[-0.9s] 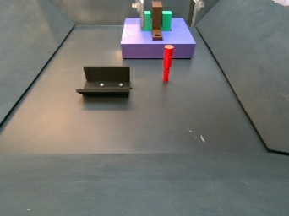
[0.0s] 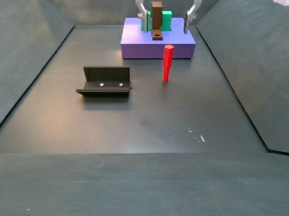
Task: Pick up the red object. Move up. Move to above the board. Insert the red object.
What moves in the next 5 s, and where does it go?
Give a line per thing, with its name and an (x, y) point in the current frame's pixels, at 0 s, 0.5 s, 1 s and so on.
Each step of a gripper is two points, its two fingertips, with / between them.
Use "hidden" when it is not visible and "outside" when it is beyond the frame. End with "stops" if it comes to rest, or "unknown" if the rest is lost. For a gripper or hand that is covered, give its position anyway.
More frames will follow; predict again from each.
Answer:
red peg: (168, 63) (168, 63) (168, 63) (168, 63) (171, 62) (174, 60) (174, 52) (176, 38) (177, 27) hidden hidden
gripper: (146, 31)/(183, 32) (149, 48)/(182, 49) (151, 55)/(183, 56) (154, 57)/(186, 57) (163, 58)/(178, 58) (163, 52)/(178, 53) (166, 53)/(181, 53) (165, 47)/(179, 47) (171, 5)/(188, 5) outside outside

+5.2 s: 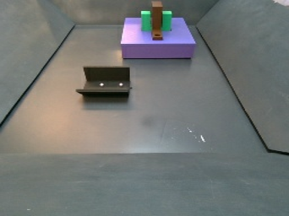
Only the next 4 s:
red peg: hidden hidden (163, 2) (162, 9) (160, 16) (161, 17) (161, 19) (159, 22) (157, 25)
gripper: outside outside outside outside (151, 10)/(163, 10) (155, 10)/(168, 11) (153, 10)/(165, 11) (153, 10)/(165, 11) (150, 22)/(162, 22)

